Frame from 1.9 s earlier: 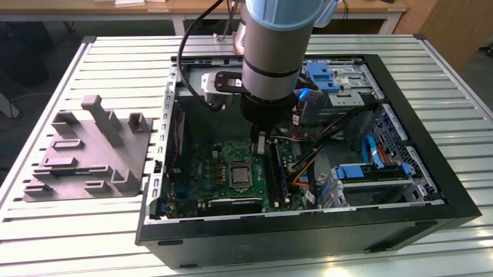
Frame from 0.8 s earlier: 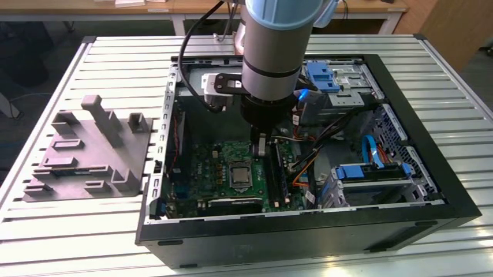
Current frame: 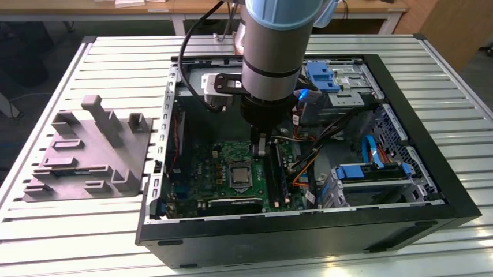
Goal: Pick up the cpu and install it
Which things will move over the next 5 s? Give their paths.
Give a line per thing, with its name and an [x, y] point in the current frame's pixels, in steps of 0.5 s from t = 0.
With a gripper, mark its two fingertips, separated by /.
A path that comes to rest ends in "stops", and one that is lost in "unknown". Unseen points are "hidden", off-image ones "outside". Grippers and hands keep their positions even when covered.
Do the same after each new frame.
gripper: [258, 156]/[258, 157] [258, 157]/[258, 157] [258, 159]/[258, 159] [258, 160]/[258, 160] [259, 160]/[259, 161] [259, 162]/[259, 162] [259, 164]/[259, 164] [259, 167]/[259, 167] [259, 169]/[259, 169] [259, 171]/[259, 172] [259, 174]/[259, 174]

